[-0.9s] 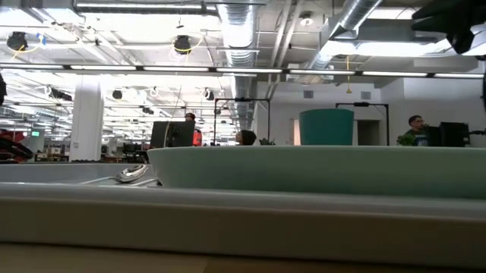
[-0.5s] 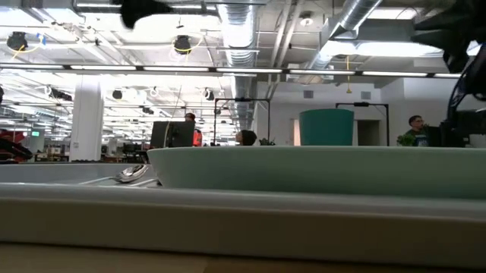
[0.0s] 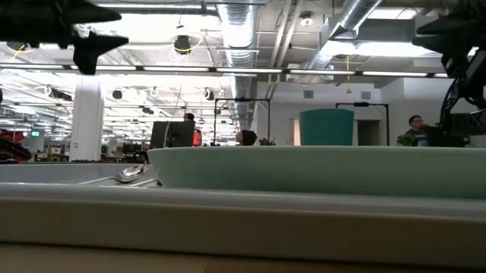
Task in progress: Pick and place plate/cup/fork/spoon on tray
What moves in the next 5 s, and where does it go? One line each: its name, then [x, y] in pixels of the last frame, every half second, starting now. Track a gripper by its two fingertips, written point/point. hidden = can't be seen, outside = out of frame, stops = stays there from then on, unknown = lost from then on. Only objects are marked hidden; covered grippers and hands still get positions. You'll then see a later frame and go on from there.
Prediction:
robot's left gripper: [130, 36]/[124, 15] [133, 72]/[128, 54] [132, 73]/[127, 55] [132, 71]/[126, 54] [129, 65]/[117, 48] [122, 77]/[107, 62] [127, 83]/[118, 69] stops
robot's right gripper: [419, 25]/[413, 38] [422, 40]/[417, 53] [431, 44]/[427, 60] outside outside/[386, 11] [390, 35]/[381, 45] [388, 66]/[379, 75] stops

